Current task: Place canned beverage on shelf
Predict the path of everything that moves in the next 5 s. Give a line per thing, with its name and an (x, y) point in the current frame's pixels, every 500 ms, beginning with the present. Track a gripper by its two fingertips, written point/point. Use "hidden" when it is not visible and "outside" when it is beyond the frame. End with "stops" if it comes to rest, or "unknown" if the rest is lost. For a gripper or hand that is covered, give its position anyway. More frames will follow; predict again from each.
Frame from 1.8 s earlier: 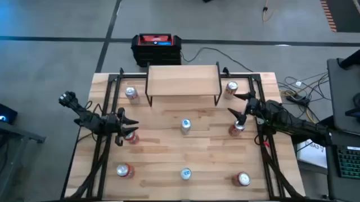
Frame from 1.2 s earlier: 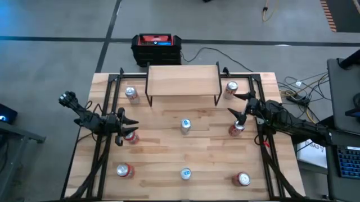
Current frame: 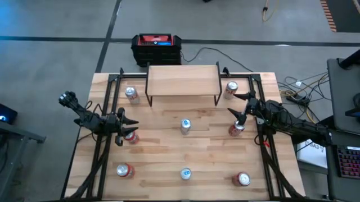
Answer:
robot's right gripper: (226, 109)/(231, 97) (226, 109)/(231, 97) (227, 107)/(233, 94) (228, 102)/(232, 94) (229, 93)/(237, 88) (232, 90)/(245, 85) (232, 88)/(246, 83) (228, 91)/(241, 86) (228, 89)/(240, 83) (227, 89)/(240, 83) (225, 89)/(237, 83)

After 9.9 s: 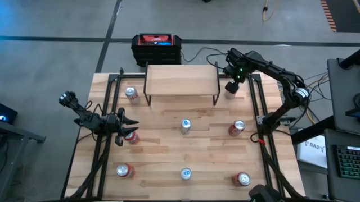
silver Diet Coke can: (232, 90) (232, 91) (232, 91) (232, 92) (237, 91) (225, 90) (210, 90) (203, 79) (206, 74) stops
robot's right gripper: (231, 88)/(235, 82) (230, 88)/(235, 80) (230, 91)/(235, 84) (231, 92)/(236, 86) (235, 90)/(242, 85) (228, 97)/(235, 91) (211, 92)/(217, 84) (203, 80)/(208, 72) (207, 74)/(213, 67) stops

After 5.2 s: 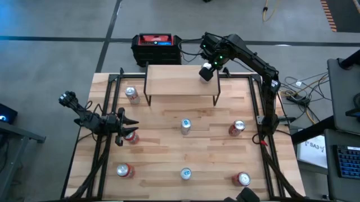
robot's right gripper: (206, 76)/(214, 67) (209, 77)/(219, 69) (207, 84)/(219, 78) (202, 82)/(214, 77) (198, 79)/(210, 74) (197, 77)/(209, 73) (195, 79)/(206, 74) (197, 78)/(208, 73) (197, 76)/(210, 72) (198, 73)/(210, 68) (192, 72)/(204, 68)

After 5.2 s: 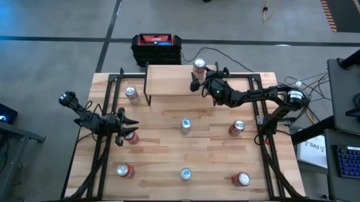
silver Diet Coke can: (199, 70) (195, 70) (190, 70) (190, 70) (190, 69) (189, 69) (188, 69) (188, 69) (189, 70) (206, 68) (208, 66)
robot's right gripper: (192, 72)/(204, 67) (193, 72)/(199, 69) (188, 76)/(195, 71) (186, 77)/(197, 69) (185, 73)/(196, 66) (181, 70)/(193, 64) (178, 66)/(190, 59) (178, 66)/(187, 61) (182, 66)/(190, 62) (200, 61)/(209, 59) (201, 61)/(210, 58)

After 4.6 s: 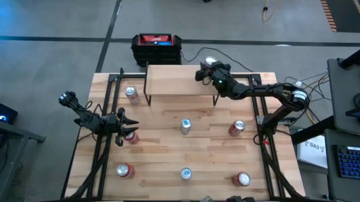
robot's right gripper: (202, 61)/(211, 59) (202, 60)/(210, 58) (200, 60)/(209, 57) (198, 60)/(207, 56) (200, 60)/(210, 57) (198, 62)/(210, 59) (200, 68)/(211, 64) (206, 80)/(217, 76) (223, 103)/(233, 100) (231, 115)/(244, 113) (230, 124)/(243, 119)

